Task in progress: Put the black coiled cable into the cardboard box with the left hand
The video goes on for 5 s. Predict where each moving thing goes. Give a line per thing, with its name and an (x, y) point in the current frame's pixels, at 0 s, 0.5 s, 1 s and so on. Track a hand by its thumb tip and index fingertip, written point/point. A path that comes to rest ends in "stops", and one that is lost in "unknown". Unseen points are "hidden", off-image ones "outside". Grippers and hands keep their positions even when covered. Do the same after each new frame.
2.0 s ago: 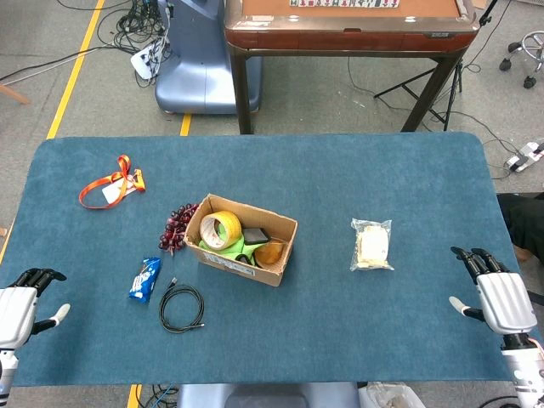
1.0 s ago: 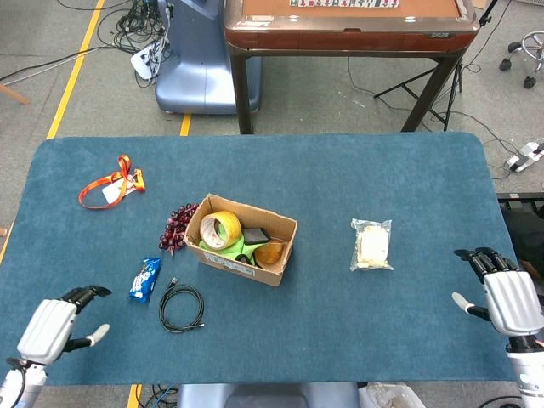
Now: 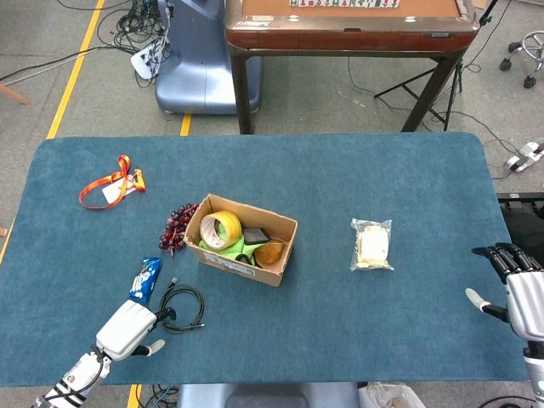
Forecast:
black coiled cable: (182, 308) (182, 308) (182, 308) (182, 308) (182, 308) (181, 308) (178, 308) (163, 307) (151, 294) (135, 267) (134, 246)
left robot hand: (163, 342)/(174, 318) (170, 336)/(180, 313) (171, 339)/(181, 317) (169, 341)/(179, 320) (169, 336)/(176, 322) (169, 333)/(173, 324) (167, 332)/(169, 326) (150, 325)/(150, 316) (136, 312)/(134, 304) (121, 286)/(118, 278) (119, 256)/(116, 248)

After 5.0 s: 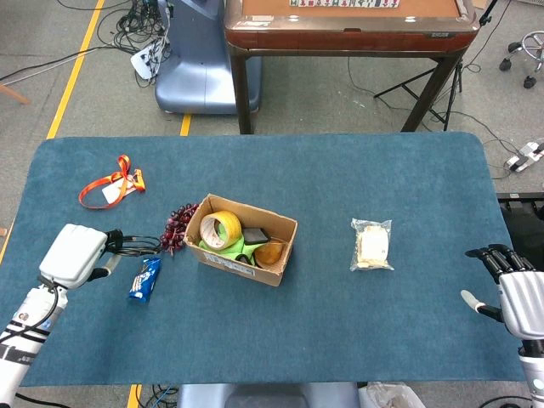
black coiled cable: (134, 246) (159, 244) (186, 233) (220, 235) (229, 235) (222, 241) (220, 241) (219, 236) stops
left robot hand: (119, 256)/(116, 248) (146, 241)/(146, 234) (176, 229)/(176, 222) (210, 230)/(212, 223) (221, 229)/(223, 222) (214, 238)/(235, 194) (211, 239)/(229, 197) (206, 241)/(226, 201) (178, 246)/(192, 213) (132, 276)/(143, 247) (95, 304)/(100, 276)

